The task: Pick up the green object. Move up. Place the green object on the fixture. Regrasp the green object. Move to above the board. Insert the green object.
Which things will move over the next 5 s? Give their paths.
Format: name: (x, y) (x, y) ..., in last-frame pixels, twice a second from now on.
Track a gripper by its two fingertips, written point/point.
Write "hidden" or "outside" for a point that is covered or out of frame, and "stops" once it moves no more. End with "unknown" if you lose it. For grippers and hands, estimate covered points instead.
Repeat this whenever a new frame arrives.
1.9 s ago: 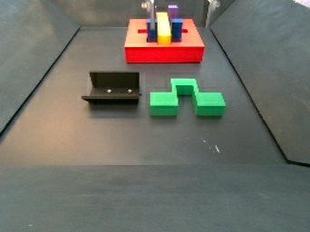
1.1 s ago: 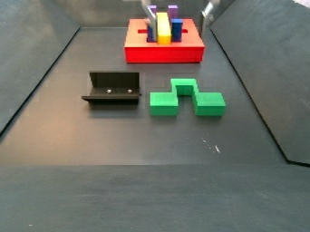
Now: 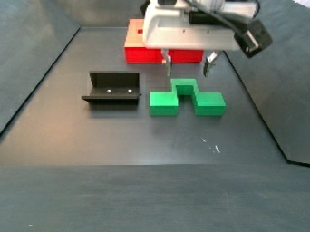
green arch-shaped block: (187, 98) (188, 98) (189, 98) (192, 98) (194, 98) (193, 97) (191, 95) (195, 79) (180, 72) (145, 49) (132, 32)
gripper: (168, 73)/(202, 74) (169, 85)/(201, 85) (170, 88)/(201, 88) (176, 89)/(196, 89) (179, 88)/(194, 89) (178, 89)/(192, 89) (177, 87)/(191, 87) (179, 71)/(194, 71) (167, 63)/(182, 64) (138, 38)/(156, 40) (124, 20)/(142, 20)

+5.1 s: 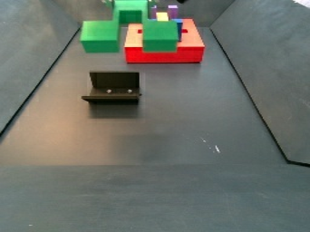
green arch-shaped block: (129, 28) (117, 22) (105, 15) (108, 34) (111, 52) (113, 68) (112, 72) (110, 70) (106, 72) (108, 76) (110, 78)
gripper: (121, 16)/(140, 16) (106, 1)/(125, 3) outside (96, 10)/(114, 9) (99, 29)/(116, 27) (103, 47)/(118, 44) (102, 51)/(117, 49) (100, 49)/(116, 49) (97, 53)/(112, 52) (100, 58)/(115, 57) (101, 62)/(117, 61)

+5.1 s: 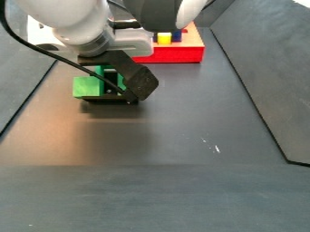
gripper: (102, 62)/(117, 62) (96, 61)/(129, 61) (94, 61)/(128, 60) (87, 51)/(124, 50) (89, 27)/(129, 24) (99, 23)/(137, 20) (92, 24)/(129, 19) (90, 30)/(126, 25) (84, 36)/(119, 35) (77, 37)/(114, 40) (84, 38)/(121, 39)

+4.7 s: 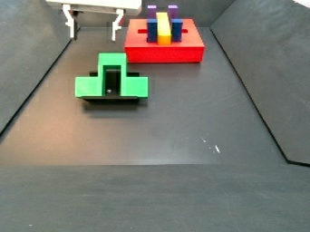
gripper: (74, 38)/(111, 41) (89, 34)/(127, 36) (80, 48)/(117, 49) (74, 49)/(112, 48) (88, 53)/(125, 51) (88, 58)/(124, 57) (92, 66)/(126, 64) (93, 67)/(126, 65) (93, 65)/(128, 61) (97, 67)/(130, 64) (102, 68)/(123, 65)

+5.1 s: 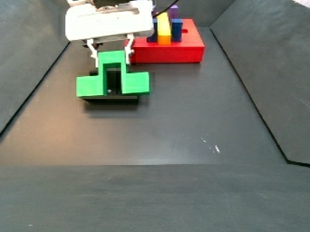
green arch-shaped block: (113, 76) (113, 74) (111, 72) (108, 63) (96, 12) hidden hidden hidden hidden hidden hidden
gripper: (105, 67)/(120, 65) (105, 65)/(120, 63) (103, 63)/(118, 61) (102, 65)/(117, 63) outside outside outside outside outside outside outside

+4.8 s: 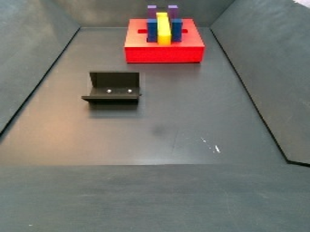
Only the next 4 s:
green arch-shaped block: hidden hidden (161, 2) (161, 7) (161, 10) (162, 13) (163, 16) stops
gripper: outside outside outside outside outside (156, 1)/(168, 1) (156, 5)/(168, 6) (156, 7)/(168, 7) (156, 8)/(168, 8)

